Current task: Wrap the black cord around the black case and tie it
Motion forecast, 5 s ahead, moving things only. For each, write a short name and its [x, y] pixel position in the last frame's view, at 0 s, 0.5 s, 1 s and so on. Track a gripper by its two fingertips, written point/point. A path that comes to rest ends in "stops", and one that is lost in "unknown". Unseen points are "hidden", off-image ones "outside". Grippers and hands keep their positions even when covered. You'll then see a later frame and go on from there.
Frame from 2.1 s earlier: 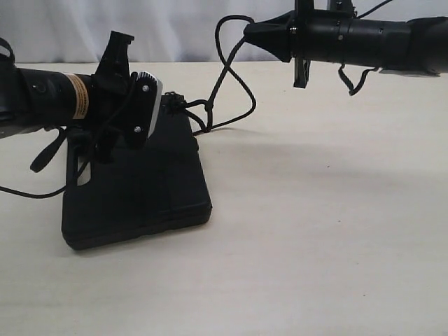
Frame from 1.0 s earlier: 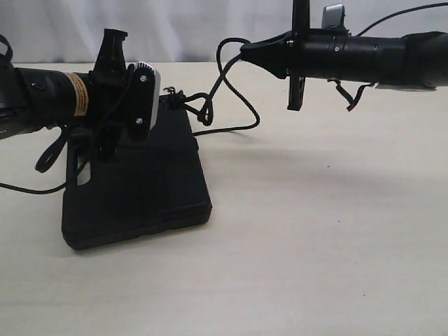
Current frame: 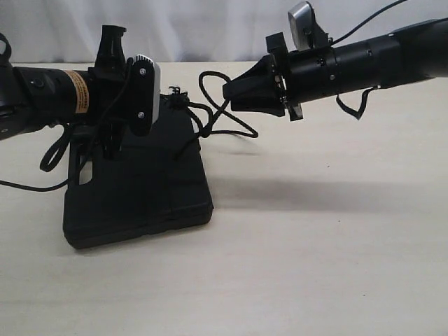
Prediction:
black plastic case: [137, 170] [137, 170] [137, 170] [137, 170] [137, 170] [137, 170] [137, 170] [140, 169] [135, 168] [126, 166] [119, 163]
black cord: [204, 117] [199, 125] [196, 130] [194, 130] [192, 130] [201, 109] [207, 113] [211, 122] [217, 125] [227, 128] [239, 132]
robot's left gripper: [156, 96]/[156, 98] [156, 95]/[156, 97] [156, 95]/[156, 97] [156, 95]/[156, 97] [156, 95]/[156, 97] [135, 87]/[144, 113] [46, 118]/[75, 132] [46, 172]/[77, 169] [69, 186]/[96, 181] [58, 161]/[67, 159] [54, 160]/[64, 157]
robot's right gripper: [222, 93]/[230, 107] [214, 93]/[231, 118] [216, 141]/[238, 160] [180, 164]/[209, 165] [183, 163]/[186, 163] [199, 71]/[201, 72] outside [242, 3]/[244, 4] [246, 2]/[248, 4] [352, 22]/[355, 22] outside

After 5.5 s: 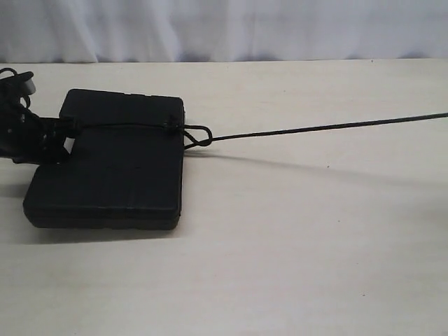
black plastic case: [113, 160] [111, 153] [111, 153] [111, 153] [112, 151] [124, 147] [130, 149] [139, 150] [149, 149] stops
black cord: [251, 135] [257, 146] [259, 146] [259, 146] [257, 145] [267, 125] [266, 125] [269, 127] [275, 126] stops
robot's left gripper: [58, 161]/[67, 158] [57, 156]/[66, 154] [57, 156]/[66, 153] [56, 155]/[66, 152] [57, 154]/[66, 152] [65, 152]/[75, 148] [72, 153]/[81, 150] [88, 145]/[102, 142] [77, 107]/[103, 103] [65, 120]/[65, 120] outside
robot's right gripper: outside [372, 117]/[399, 104] [243, 140]/[257, 124] [219, 145]/[229, 128] [222, 135]/[223, 133] [257, 112]/[259, 110] [301, 129]/[304, 128] [318, 126]/[321, 126] [315, 123]/[338, 118] [392, 135]/[397, 134] outside

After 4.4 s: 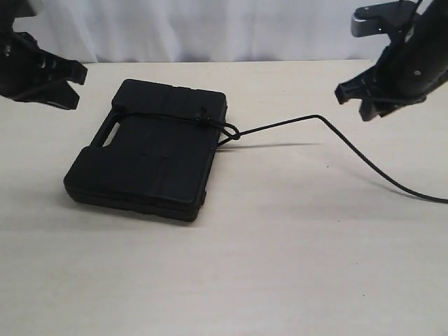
robot's left gripper: [75, 105]/[76, 105] outside outside outside outside outside outside outside stops
robot's right gripper: [366, 118]/[381, 115] outside outside outside outside outside outside outside stops

